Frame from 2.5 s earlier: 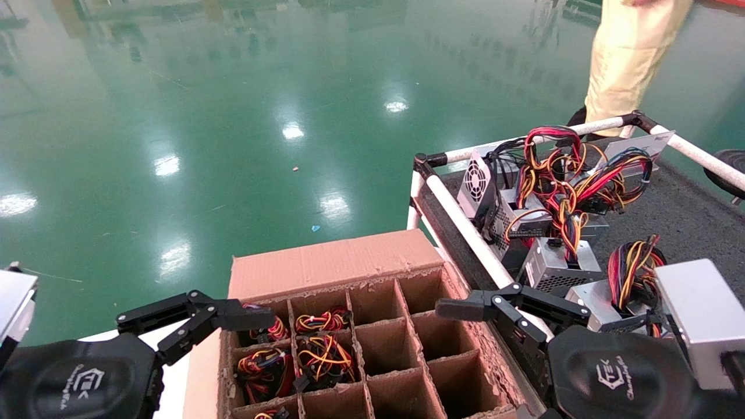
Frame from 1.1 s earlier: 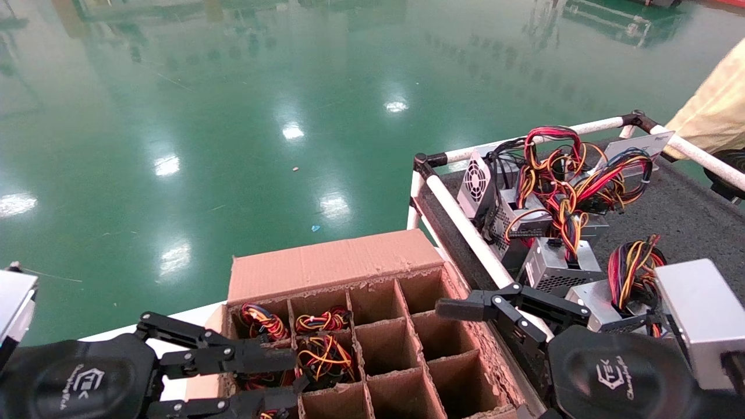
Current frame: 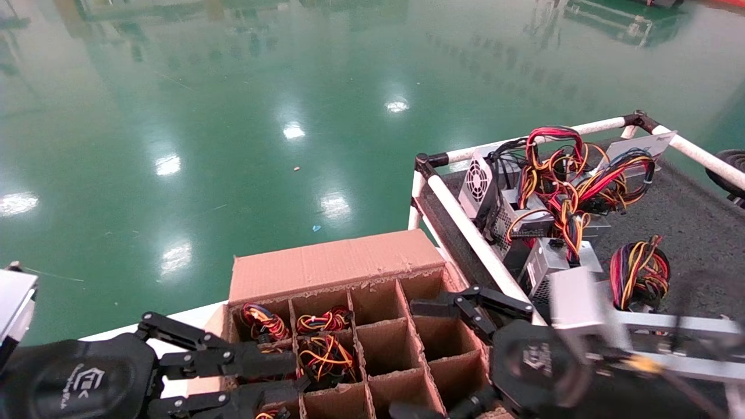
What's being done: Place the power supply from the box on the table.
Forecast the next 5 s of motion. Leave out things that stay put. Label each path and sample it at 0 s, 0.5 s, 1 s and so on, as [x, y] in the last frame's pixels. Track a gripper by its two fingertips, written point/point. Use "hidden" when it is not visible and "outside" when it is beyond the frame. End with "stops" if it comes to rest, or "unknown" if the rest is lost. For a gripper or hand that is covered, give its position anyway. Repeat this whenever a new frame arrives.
grey power supply with coloured cables: [326, 365] [326, 365] [326, 365] [326, 365] [326, 365] [326, 365] [326, 365] [326, 365] [351, 272] [375, 179] [503, 76]
left gripper: [296, 362]/[296, 392] [290, 339]/[291, 414] [278, 321]/[278, 418] stops
right gripper: [411, 306]/[390, 411] [414, 336]/[395, 415] [385, 360]/[370, 418] [350, 344]/[327, 413] [333, 336]/[309, 396] [319, 333]/[298, 381] [310, 338]/[297, 368] [302, 342]/[297, 355] [338, 207]/[333, 219] [375, 71]/[370, 83] outside

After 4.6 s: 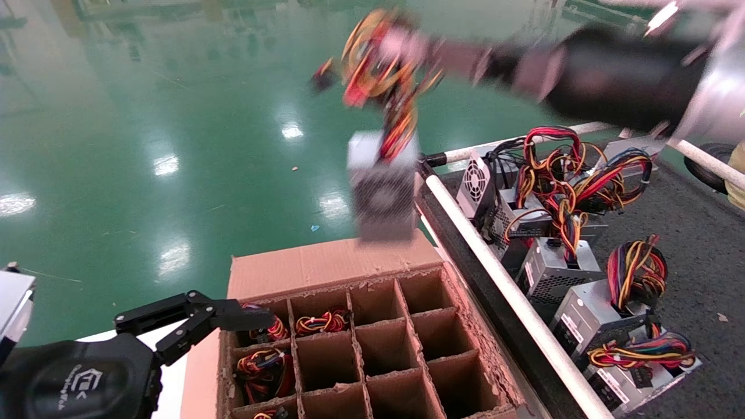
grey power supply with coloured cables: [382, 154] [546, 48] [671, 31] [691, 78] [696, 134] [676, 163] [647, 190] [621, 210] [612, 207] [608, 201] [601, 201]
right gripper: [385, 35]/[380, 47] outside outside outside outside outside [658, 112]/[653, 122] [612, 142]/[607, 151] [605, 134]/[599, 143] [602, 128]/[596, 137] [592, 144]/[586, 152]

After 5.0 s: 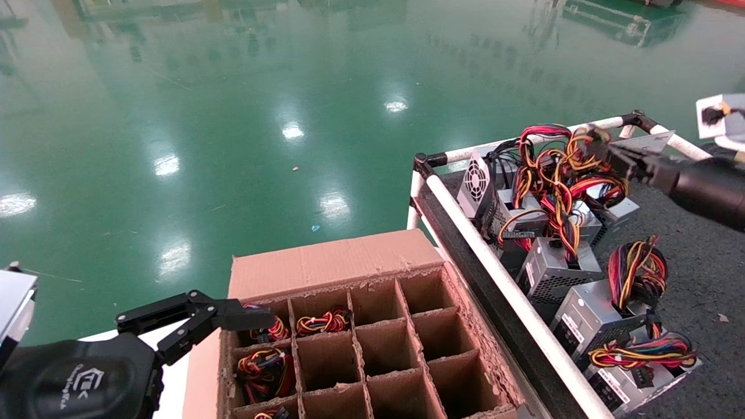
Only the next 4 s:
right gripper: [592, 143]/[587, 151] [580, 154]/[574, 162] [579, 130]/[572, 141] [577, 123]/[558, 137] [576, 115]/[545, 133] [555, 140]/[520, 169] [505, 215]/[479, 265] [455, 289]/[438, 361] [425, 334]/[413, 418]

